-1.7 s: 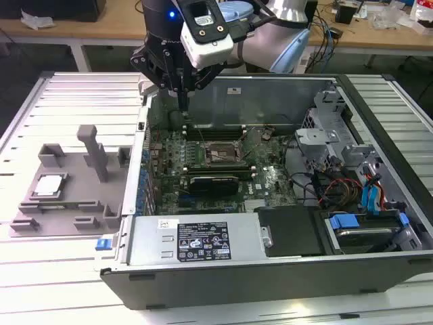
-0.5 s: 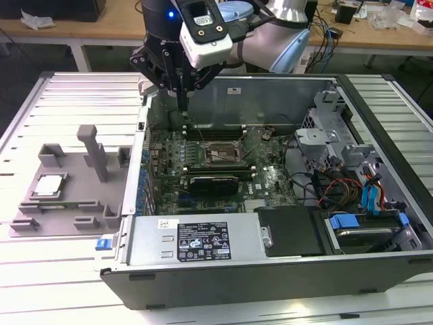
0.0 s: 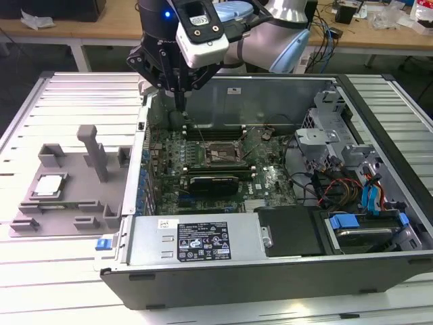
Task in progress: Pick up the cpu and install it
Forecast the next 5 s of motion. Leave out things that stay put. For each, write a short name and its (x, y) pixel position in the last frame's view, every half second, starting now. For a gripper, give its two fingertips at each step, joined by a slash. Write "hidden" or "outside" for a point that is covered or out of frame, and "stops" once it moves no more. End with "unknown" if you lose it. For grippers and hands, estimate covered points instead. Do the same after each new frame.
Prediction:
gripper: (182, 112)/(181, 112) (178, 112)/(178, 112) (175, 112)/(175, 112) (172, 112)/(172, 112) (169, 112)/(169, 112) (168, 112)/(167, 112) (163, 112)/(163, 112) (157, 112)/(156, 112) (148, 111)/(148, 111) (141, 111)/(141, 111) (136, 110)/(136, 110)

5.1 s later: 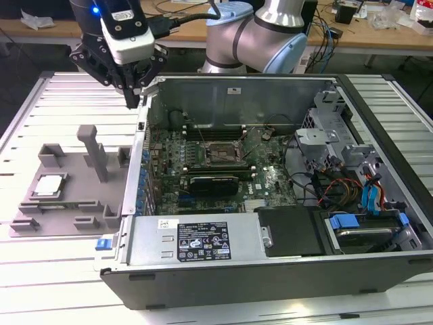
gripper: (135, 110)/(135, 110) (129, 110)/(129, 110) (125, 109)/(124, 109) (120, 109)/(120, 109) (115, 108)/(115, 108) (107, 107)/(107, 107) (101, 106)/(100, 106) (93, 105)/(92, 105) (86, 104)/(86, 104) (81, 105)/(80, 105) (74, 108)/(74, 108)

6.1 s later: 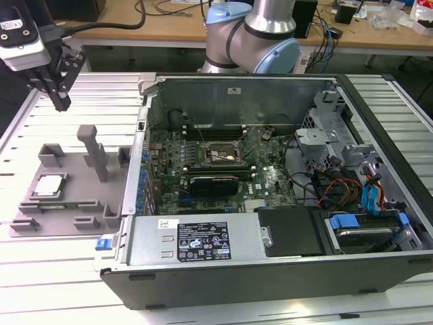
gripper: (68, 114)/(68, 114) (66, 118)/(65, 118) (62, 121)/(61, 121) (60, 124)/(59, 124) (58, 125)/(58, 125) (55, 129)/(55, 129) (53, 132)/(53, 132) (52, 137)/(52, 137) (52, 141)/(52, 141) stops

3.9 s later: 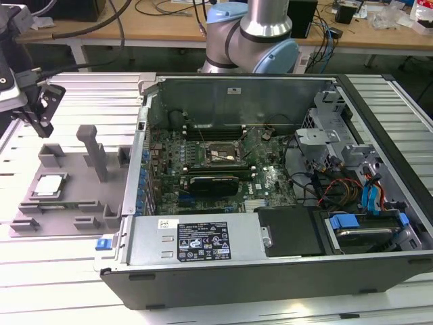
gripper: (52, 140)/(52, 140) (52, 143)/(52, 143) (52, 143)/(52, 143) (52, 143)/(52, 143) (48, 145)/(48, 145) (46, 148)/(45, 148) (45, 151)/(45, 151) (44, 154)/(44, 154) (45, 157)/(45, 157) (45, 161)/(45, 161) (45, 164)/(45, 164)

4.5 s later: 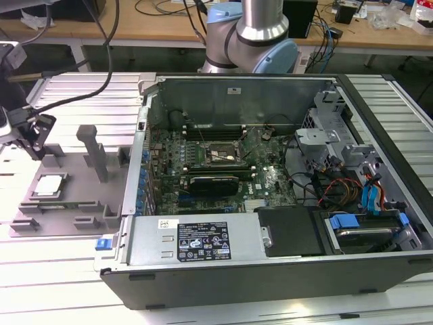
gripper: (45, 161)/(45, 161) (45, 164)/(45, 164) (46, 166)/(45, 166) (46, 167)/(45, 167) (46, 168)/(46, 168) (47, 169)/(47, 169) (47, 169)/(47, 169) (47, 172)/(47, 172) (48, 175)/(48, 175) (49, 177)/(49, 177) (51, 182)/(51, 182)

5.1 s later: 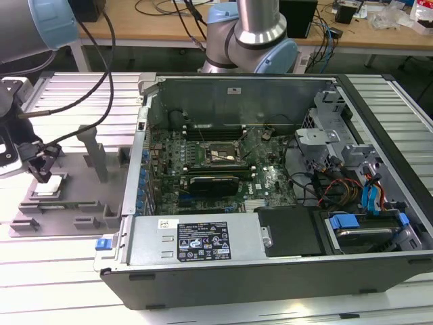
gripper: (51, 183)/(51, 183) (51, 186)/(51, 186) (52, 186)/(51, 186) (64, 186)/(39, 186) (66, 189)/(41, 189) stops

